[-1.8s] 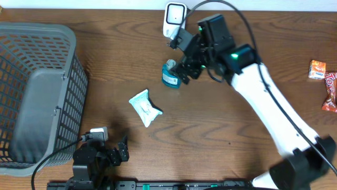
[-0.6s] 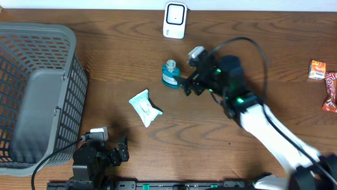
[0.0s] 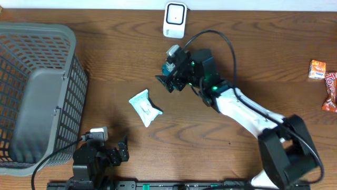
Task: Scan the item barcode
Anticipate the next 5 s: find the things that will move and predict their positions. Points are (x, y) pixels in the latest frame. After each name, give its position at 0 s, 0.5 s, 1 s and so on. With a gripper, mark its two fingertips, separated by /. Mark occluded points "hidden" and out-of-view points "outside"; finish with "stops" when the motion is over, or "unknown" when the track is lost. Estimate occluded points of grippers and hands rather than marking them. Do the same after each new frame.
blue mouthwash bottle: (171, 75) (172, 75) (174, 77) (177, 83) (187, 96) (192, 89) (196, 57) (190, 18) (183, 14) (206, 20) (241, 29)
robot's right gripper: (157, 77)/(173, 59) (161, 65)/(169, 58) (164, 69)/(168, 64) (175, 72)/(179, 68) (182, 90)/(183, 87) (182, 81)/(187, 77) (186, 45)/(192, 41) (179, 5)/(183, 2) (166, 10)/(169, 5) (188, 16)/(190, 11) (262, 39)/(268, 35)

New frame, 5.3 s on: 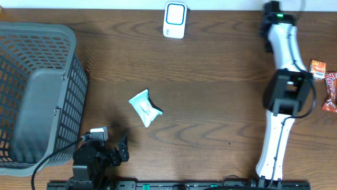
pale green wipes packet: (145, 108) (145, 108) (145, 108) (145, 108) (145, 108) (145, 108) (149, 107) (155, 106) (156, 106) (156, 106) (163, 107)
robot's right gripper: (291, 51)/(298, 50) (306, 58)/(333, 63) (255, 7)/(279, 15) (158, 81)/(177, 72) (135, 106)/(152, 90) (140, 107)/(146, 102) (150, 107)/(150, 107) (169, 95)/(169, 95) (155, 107)/(160, 99) (145, 100)/(145, 100) (146, 106)/(146, 106)

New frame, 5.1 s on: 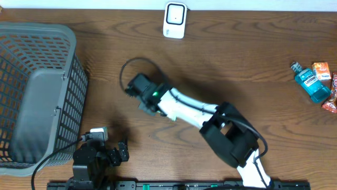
pale green wipes packet: (165, 107) (167, 108) (167, 108) (168, 108) (172, 107) (169, 106) (157, 103) (151, 103) (152, 105) hidden hidden
robot's right gripper: (151, 100)/(151, 100) (177, 74)/(178, 74) (150, 96)/(166, 94) (153, 107)/(164, 105) (171, 107)/(171, 107) (162, 109)/(162, 109) (152, 100)/(152, 100) (148, 102)/(148, 102) (149, 105)/(149, 105) (179, 71)/(179, 71) (196, 39)/(196, 39)

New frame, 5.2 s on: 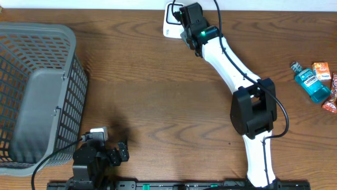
blue mouthwash bottle: (312, 84) (312, 84) (312, 84) (312, 84) (312, 84) (312, 84) (328, 97) (331, 101) stops
pale green wipes packet: hidden hidden hidden (196, 12) (211, 20) (287, 52) (309, 80) (317, 84) stops
small orange pack: (321, 71) (321, 71) (321, 71) (321, 71) (321, 71) (321, 71) hidden (335, 68) stops
robot's right gripper: (197, 27)/(197, 27) (191, 20)/(191, 20) (181, 8)/(181, 8) (183, 10)/(183, 10) (199, 22)/(199, 22) (283, 46)/(283, 46) (299, 76)/(314, 78) (313, 28)/outside outside (336, 35)/outside (332, 70)/outside

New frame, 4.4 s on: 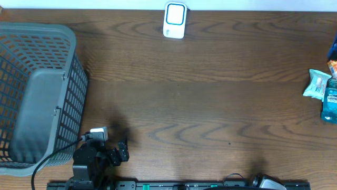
robot's left gripper: (101, 140)/(126, 137) (101, 140)/(126, 137) (101, 140)/(126, 137) (101, 140)/(126, 137) (101, 140)/(126, 137) (101, 140)/(126, 137) (101, 140)/(126, 137) (101, 140)/(126, 137) (98, 118)/(124, 118) (94, 108)/(121, 109) (91, 108)/(119, 108)
robot's right gripper: outside (333, 60)/outside (293, 91)/outside (255, 102)/(293, 96) (240, 106)/(272, 99) (242, 109)/(271, 105) (246, 108)/(276, 107) stops

